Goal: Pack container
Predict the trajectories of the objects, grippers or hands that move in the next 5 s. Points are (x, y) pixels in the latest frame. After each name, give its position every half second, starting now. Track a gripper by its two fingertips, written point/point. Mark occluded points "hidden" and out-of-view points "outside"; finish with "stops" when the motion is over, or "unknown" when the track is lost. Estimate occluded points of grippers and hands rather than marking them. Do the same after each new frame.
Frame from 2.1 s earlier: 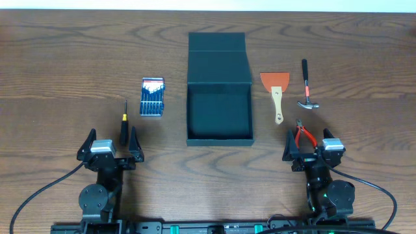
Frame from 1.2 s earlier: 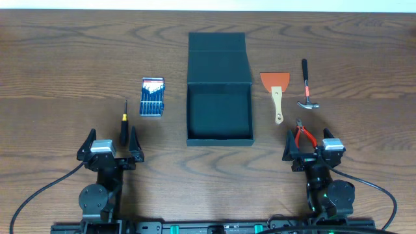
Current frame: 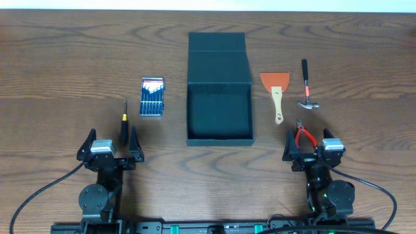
right gripper: (290, 130)/(326, 129) (288, 129)/(323, 128) (292, 91)/(332, 91) (289, 84)/(328, 83) (306, 90)/(343, 90) (303, 94)/(340, 94) (299, 94)/(334, 95) (296, 94)/(331, 96) (294, 95)/(327, 98) (299, 96)/(318, 98) (303, 96)/(313, 97)

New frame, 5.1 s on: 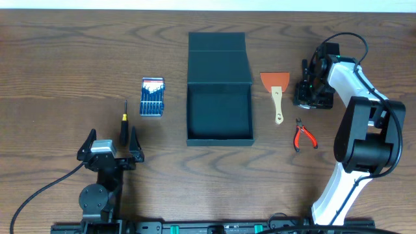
small claw hammer: (307, 84) (307, 84) (308, 82) (312, 67) (302, 46) (254, 43) (222, 63) (219, 76) (217, 90) (214, 100) (215, 106)
right gripper: (304, 96)/(312, 97) (304, 96)/(312, 97) (304, 93)/(313, 94) (308, 78)/(316, 79) (299, 59)/(308, 59) (256, 58)/(264, 55) (228, 77)/(235, 72) (226, 88)/(232, 83) (224, 101)/(230, 95) (222, 110)/(227, 104) (222, 115)/(228, 109)

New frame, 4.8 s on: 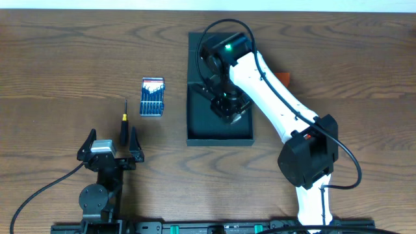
small claw hammer: (215, 103) (216, 109) (216, 115) (218, 120) stops
right gripper: (222, 112)/(228, 107) (222, 118)/(228, 112) (222, 124)/(228, 118) (222, 129)/(229, 122) (218, 129)/(239, 112) (223, 101)/(250, 85) (276, 73)/(312, 68) (302, 81)/(345, 80) (299, 110)/(340, 110) (287, 129)/(323, 132) (283, 131)/(318, 140)

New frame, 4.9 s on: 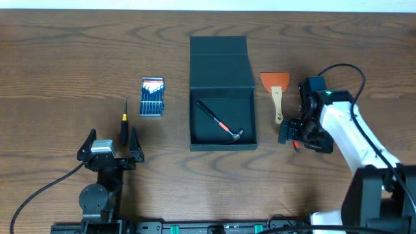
right gripper: (283, 132)/(318, 140) (283, 129)/(318, 139) (283, 124)/(318, 134) (279, 124)/(314, 135) (276, 121)/(309, 131) (278, 123)/(311, 134) (289, 126)/(317, 136) (292, 126)/(316, 135) (290, 121)/(317, 130) (290, 122)/(317, 128) (295, 123)/(314, 127)

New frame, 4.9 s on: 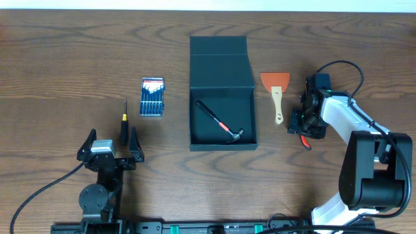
red-handled pliers: (310, 133) (307, 135) (306, 134) (306, 132) (305, 120) (295, 97) (268, 84) (236, 97) (228, 113) (230, 118) (232, 121)
right gripper: (294, 123)/(315, 127) (299, 124)/(311, 126) (300, 122)/(311, 124) (300, 120)/(311, 122) (300, 107)/(310, 109) (289, 85)/(299, 86) (260, 75)/(270, 73) (224, 92)/(233, 87) (215, 109)/(224, 104) (215, 116)/(227, 109) (217, 121)/(232, 112)

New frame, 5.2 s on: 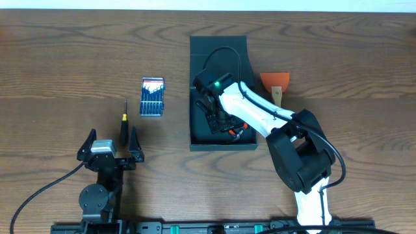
left gripper: (93, 129)/(134, 127) (93, 129)/(134, 127) (93, 129)/(134, 127) (93, 129)/(134, 127) (94, 123)/(136, 121) (93, 109)/(140, 107) (108, 99)/(150, 99) (124, 90)/(160, 91) (129, 89)/(164, 91) (134, 91)/(168, 92) (138, 94)/(170, 95)
right gripper: (217, 124)/(234, 113) (211, 86)/(237, 73) (283, 58)/(320, 63) (293, 59)/(330, 66) stops

